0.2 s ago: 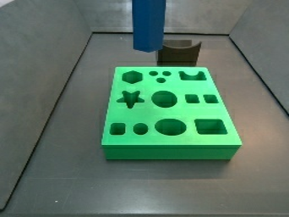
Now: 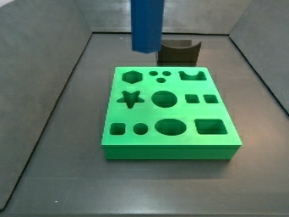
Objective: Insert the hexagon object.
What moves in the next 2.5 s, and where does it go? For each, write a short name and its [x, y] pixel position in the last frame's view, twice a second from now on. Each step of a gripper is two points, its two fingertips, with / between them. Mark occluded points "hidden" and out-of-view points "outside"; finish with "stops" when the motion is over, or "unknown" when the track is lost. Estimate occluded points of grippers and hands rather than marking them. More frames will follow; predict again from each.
blue hexagonal peg: [147, 19] [136, 28] [127, 37] [132, 45] [136, 51] [135, 55]
robot gripper: outside outside [112, 21]/[142, 22] [119, 32]/[147, 33] [123, 42]/[150, 42] [123, 48]/[149, 49]

